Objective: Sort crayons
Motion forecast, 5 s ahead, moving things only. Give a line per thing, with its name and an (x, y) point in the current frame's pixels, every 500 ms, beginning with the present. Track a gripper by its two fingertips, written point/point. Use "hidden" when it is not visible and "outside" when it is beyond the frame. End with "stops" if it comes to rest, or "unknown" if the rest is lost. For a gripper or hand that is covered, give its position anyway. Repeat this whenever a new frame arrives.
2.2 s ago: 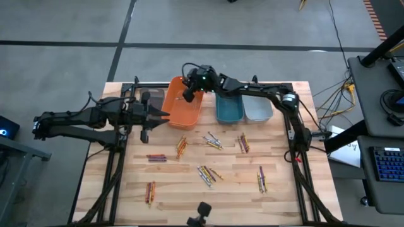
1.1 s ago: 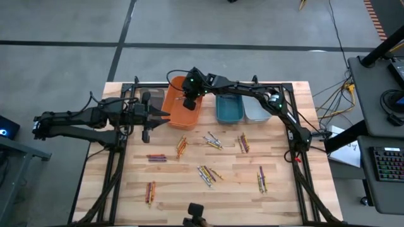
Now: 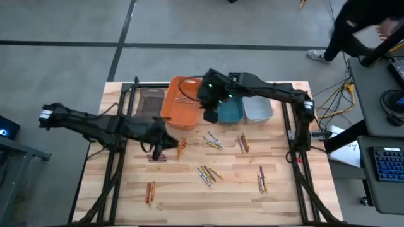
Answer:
robot's left gripper: (178, 143)/(179, 146) (171, 175)/(172, 177) (167, 184)/(168, 185) (154, 180)/(156, 181) (153, 180)/(156, 181) (153, 179)/(157, 181) (154, 181)/(158, 183) (155, 181)/(157, 183) (159, 182)/(161, 182) (159, 182)/(161, 182) (155, 183)/(159, 186)
robot's right gripper: (201, 108)/(201, 106) (212, 127)/(212, 124) stops

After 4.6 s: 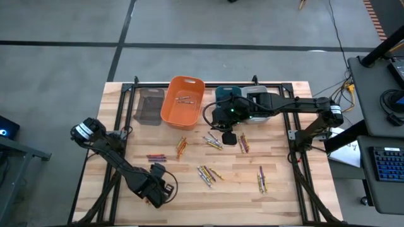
red crayon: (148, 193) hidden hidden hidden hidden hidden (134, 187) stops
robot's left gripper: (159, 182)/(161, 183) (155, 183)/(160, 186) (158, 184)/(161, 186) (160, 183)/(160, 183) (155, 162)/(155, 162) (153, 120)/(153, 120) (153, 91)/(153, 91) (153, 91)/(153, 91) (150, 94)/(150, 94) (150, 98)/(151, 99) (150, 96)/(152, 97)
robot's right gripper: (212, 129)/(211, 126) (211, 129)/(211, 126) (211, 129)/(211, 126) (212, 129)/(211, 126) (222, 133)/(222, 130) (225, 137)/(225, 135) (219, 132)/(219, 129) (215, 112)/(215, 110) (213, 108)/(214, 106) (211, 107)/(212, 105) (210, 106)/(211, 104)

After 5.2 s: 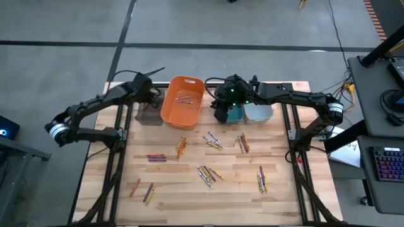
robot's left gripper: (150, 95)/(152, 96) (158, 95)/(161, 97) (167, 92)/(169, 94) stops
robot's right gripper: (211, 107)/(212, 105) (218, 122)/(219, 121) (230, 146)/(232, 145) (251, 160)/(253, 158) (261, 165)/(264, 164) (260, 168)/(264, 166) (260, 168)/(264, 166) (259, 168)/(263, 166) (259, 167)/(261, 167) stops

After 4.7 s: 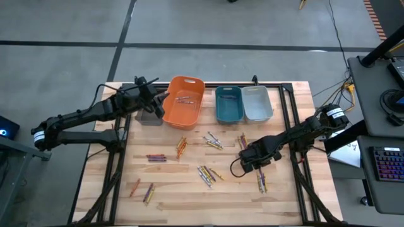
purple crayon: (262, 175) (262, 175) (262, 175) (262, 175) (262, 175) (261, 174) (259, 171) (251, 166) stops
robot's right gripper: (258, 167)/(260, 166) (258, 166)/(259, 166) (256, 160)/(257, 159) (258, 167)/(262, 165) (258, 169)/(262, 167) (258, 169)/(260, 168) (255, 166)/(256, 165) (244, 152)/(245, 152) (237, 142)/(238, 141) (245, 164)/(249, 160) (245, 164)/(249, 160)

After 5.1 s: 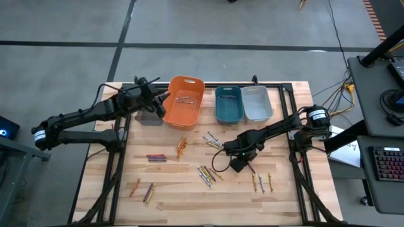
robot's left gripper: (168, 90)/(170, 93) (168, 90)/(170, 93) (168, 90)/(170, 93) (168, 90)/(170, 93) (168, 90)/(170, 93) (168, 90)/(170, 93) (169, 97)/(171, 99) (173, 117)/(174, 119) (167, 149)/(168, 151) (143, 178)/(144, 179) (136, 178)/(139, 180)
robot's right gripper: (245, 163)/(248, 161) (244, 159)/(244, 159) (232, 133)/(232, 133) (222, 96)/(223, 96) (224, 97)/(224, 97) (224, 98)/(225, 96) (223, 95)/(224, 92) (216, 102)/(217, 98) (210, 116)/(211, 112) (209, 117)/(209, 114) (208, 119)/(209, 115)

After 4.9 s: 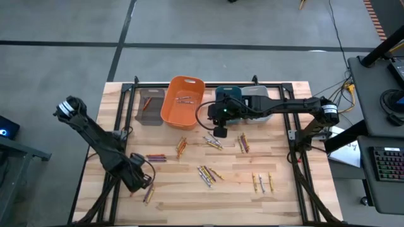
red crayon: (134, 187) hidden hidden hidden hidden hidden hidden hidden (153, 105) hidden hidden
robot's left gripper: (136, 178)/(138, 179) (135, 179)/(139, 181) (138, 180)/(139, 181) (144, 180)/(144, 180) (153, 143)/(153, 143) (151, 103)/(151, 103) (152, 91)/(152, 91) (154, 96)/(154, 97) (153, 94)/(154, 96) (156, 90)/(158, 91) (168, 98)/(169, 100)
robot's right gripper: (208, 119)/(209, 115) (208, 119)/(209, 116) (208, 119)/(208, 116) (209, 119)/(209, 116) (217, 120)/(217, 117) (217, 120)/(217, 117) (217, 119)/(217, 116) (217, 119)/(217, 117) (217, 119)/(217, 117) (222, 121)/(223, 119) (228, 135)/(230, 134)

